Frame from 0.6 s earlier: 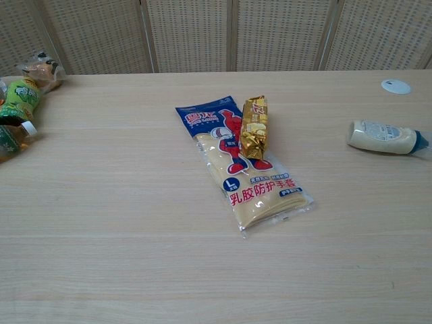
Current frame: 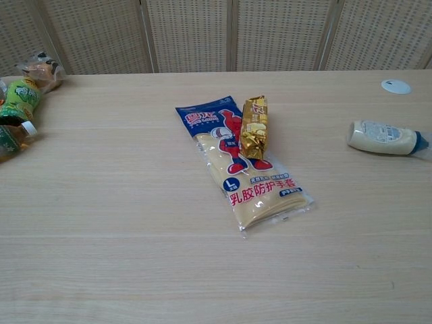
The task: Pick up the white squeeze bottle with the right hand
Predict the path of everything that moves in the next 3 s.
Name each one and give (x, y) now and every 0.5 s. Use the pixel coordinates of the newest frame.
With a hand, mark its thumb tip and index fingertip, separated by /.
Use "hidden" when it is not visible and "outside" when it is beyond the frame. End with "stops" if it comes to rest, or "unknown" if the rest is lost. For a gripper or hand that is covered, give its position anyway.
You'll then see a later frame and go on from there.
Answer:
white squeeze bottle with blue cap: (387, 138) (387, 138) (387, 138) (387, 138) (388, 136) (381, 116) (370, 89)
right robot hand: outside (419, 135)/(404, 66) (377, 146)/(369, 92) (375, 150)/(371, 101) (378, 154)/(374, 112) (369, 133)/(369, 100) (357, 108)/(356, 70)

